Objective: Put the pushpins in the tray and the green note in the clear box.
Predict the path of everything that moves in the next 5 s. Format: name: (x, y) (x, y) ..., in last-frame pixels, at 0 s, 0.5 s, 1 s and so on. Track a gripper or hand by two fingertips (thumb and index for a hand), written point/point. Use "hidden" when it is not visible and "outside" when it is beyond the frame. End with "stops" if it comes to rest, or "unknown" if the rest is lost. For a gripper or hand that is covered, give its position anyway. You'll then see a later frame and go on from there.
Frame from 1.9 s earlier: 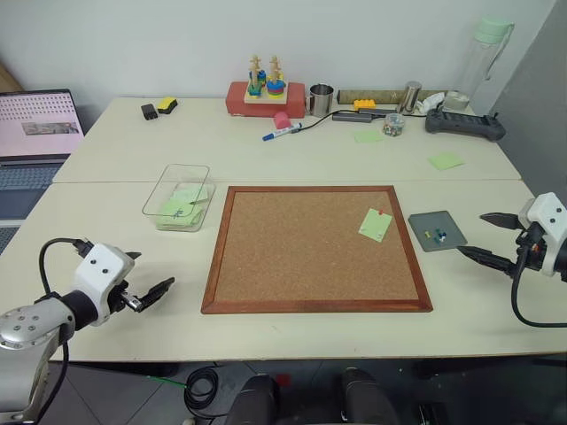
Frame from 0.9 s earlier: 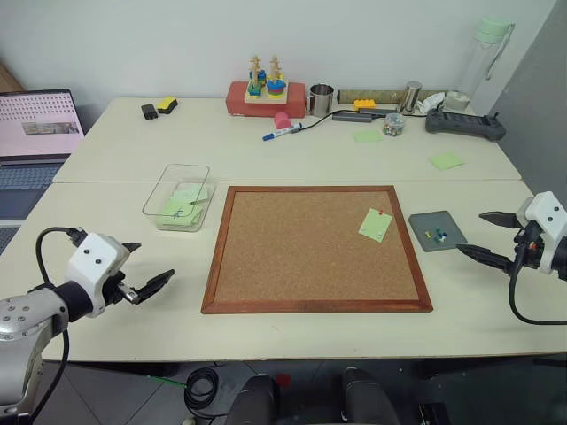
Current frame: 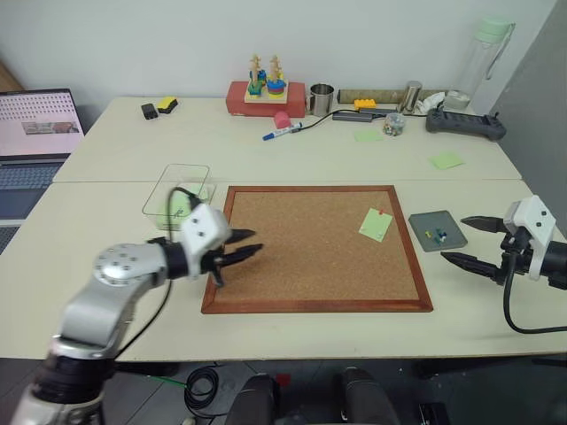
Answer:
red pushpin: (380, 212) (384, 212) (384, 212) (383, 212) (381, 207) (380, 204) (383, 202) (390, 201) (414, 213) (434, 226) (431, 228)
left gripper: (263, 245)/(257, 233) (300, 255)/(298, 252) stops
right gripper: (440, 253)/(460, 220) (384, 226)/(403, 199) (383, 220)/(394, 204) (382, 215)/(385, 210) (379, 207)/(381, 205) (378, 204)/(380, 202) (381, 202)/(383, 200) (388, 201)/(391, 199) (412, 212)/(417, 209) (434, 223)/(442, 217) (412, 234)/(424, 216)
human hand: outside outside outside (20, 198)/(36, 191) (16, 201)/(33, 192) (16, 201)/(33, 193) (20, 197)/(37, 189) (30, 181)/(48, 176) (25, 192)/(43, 185) (20, 202)/(38, 195) (19, 203)/(37, 197)

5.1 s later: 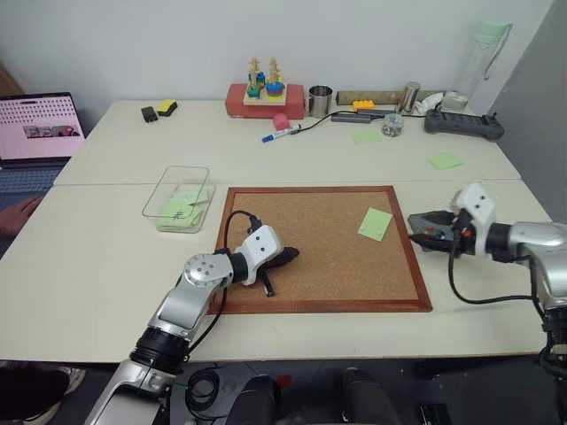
white pushpin: (378, 235) (378, 235) (378, 235) (378, 235) (399, 227) (427, 220) (436, 228) hidden hidden hidden hidden
right gripper: (408, 236)/(420, 216) (377, 240)/(388, 221) (375, 233)/(380, 226) (376, 235)/(377, 232) (398, 227)/(399, 224) (425, 219)/(427, 217) (430, 221)/(438, 215) (406, 221)/(420, 205) (356, 236)/(368, 218) (353, 235)/(360, 225) (355, 231)/(358, 226)
human hand: (19, 204)/(36, 197) (22, 195)/(43, 189) (23, 195)/(43, 188) (20, 198)/(42, 193) (19, 198)/(39, 192) (18, 200)/(38, 193) (17, 199)/(35, 193) outside outside outside outside

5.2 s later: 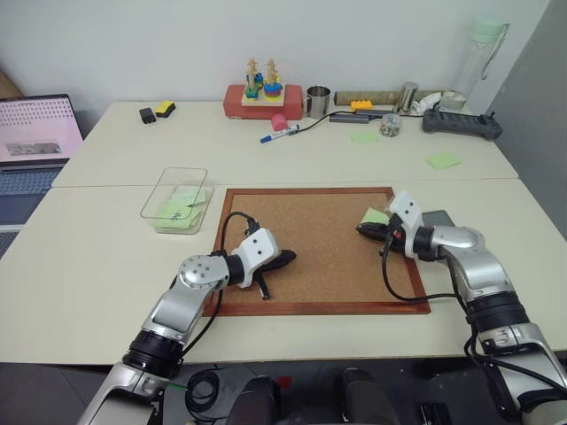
white pushpin: (359, 228) (350, 230) (338, 240) (324, 248) (318, 251) (317, 245) (331, 233) (374, 232) (417, 232) (430, 231) (433, 233)
green note: (373, 224) (362, 217) (348, 219) (333, 223) (326, 225) (322, 224) (316, 221) (314, 219) (311, 217) (273, 207) (206, 187)
left gripper: (297, 255)/(294, 252) (301, 245)/(293, 238) (315, 233)/(301, 223) (336, 226)/(322, 218) (336, 225)/(328, 223) (331, 225)/(328, 224) (324, 220)/(322, 219) (322, 218)/(319, 217) (320, 216)/(317, 215) (282, 203)/(279, 202) (215, 183)/(212, 182)
right gripper: (356, 229)/(357, 227) (347, 231)/(347, 228) (335, 243)/(335, 239) (320, 251)/(321, 247) (314, 253)/(315, 250) (314, 247)/(314, 243) (329, 235)/(330, 231) (371, 235)/(374, 232) (414, 235)/(418, 233) (404, 225)/(417, 212) (369, 207)/(380, 180)

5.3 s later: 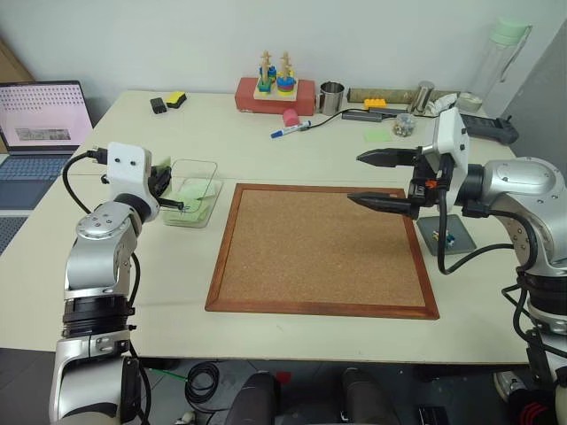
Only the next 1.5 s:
green note: (161, 174) (186, 198) (184, 201) (183, 202)
left gripper: (170, 169)/(167, 168) (180, 171)/(147, 167) (176, 198)/(136, 184) (146, 259)/(119, 226)
right gripper: (346, 196)/(356, 158) (350, 202)/(360, 166) (382, 214)/(393, 180) (457, 243)/(470, 212)

